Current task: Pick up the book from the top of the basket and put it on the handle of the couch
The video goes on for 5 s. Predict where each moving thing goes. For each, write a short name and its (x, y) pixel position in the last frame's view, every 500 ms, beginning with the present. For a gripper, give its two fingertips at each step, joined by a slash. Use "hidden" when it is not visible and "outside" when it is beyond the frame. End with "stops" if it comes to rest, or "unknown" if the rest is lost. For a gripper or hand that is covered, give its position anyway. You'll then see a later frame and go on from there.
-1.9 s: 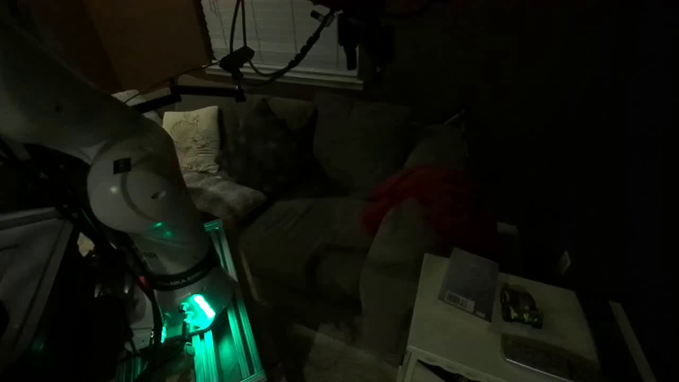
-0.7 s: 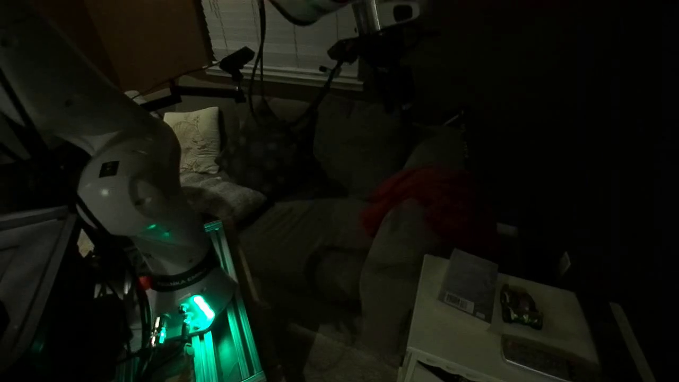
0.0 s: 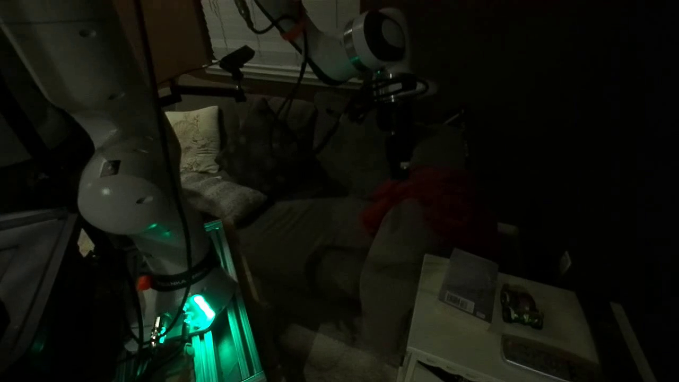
gripper: (406, 179)/(399, 179) (405, 181)/(404, 182) (406, 195)/(411, 204) (425, 205)/(425, 218) (426, 210)/(427, 226) (441, 230)/(437, 243) (445, 226)/(438, 241) (452, 232)/(443, 244) (479, 251)/(464, 257) (481, 264)/(467, 268) (484, 267)/(474, 270)

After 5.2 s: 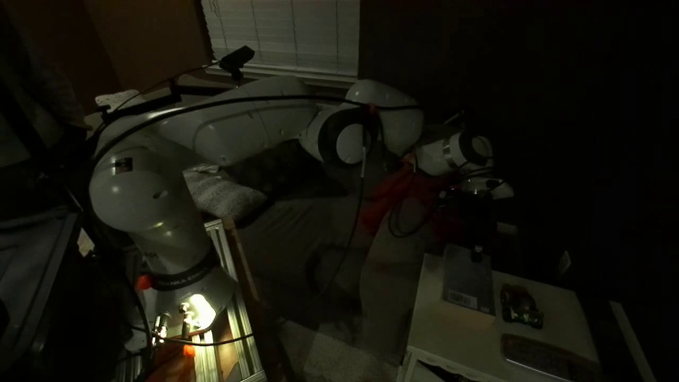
gray book with barcode: (468, 279) (455, 263) (462, 234) (463, 224) (461, 228) (459, 233) (446, 219) (436, 200) (439, 184) hidden hidden
gripper: (478, 261)/(472, 264) (467, 245)/(464, 248) (473, 218)/(469, 220) (482, 183)/(474, 183) (482, 190)/(473, 187) (485, 221)/(477, 214) (473, 210)/(468, 202) (464, 200)/(463, 191) (466, 185)/(466, 176) (477, 171)/(479, 162) (489, 142)/(493, 134)

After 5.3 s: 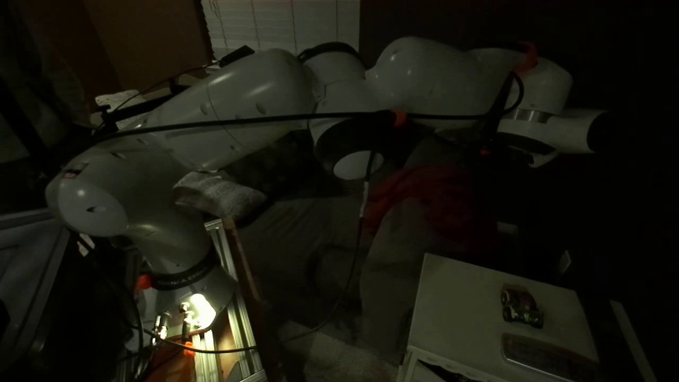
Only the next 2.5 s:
gripper: (482, 136)/(485, 128) (481, 135)/(483, 126) (477, 138)/(478, 130) (457, 159)/(456, 152) (455, 162)/(452, 155) (468, 183)/(460, 171)

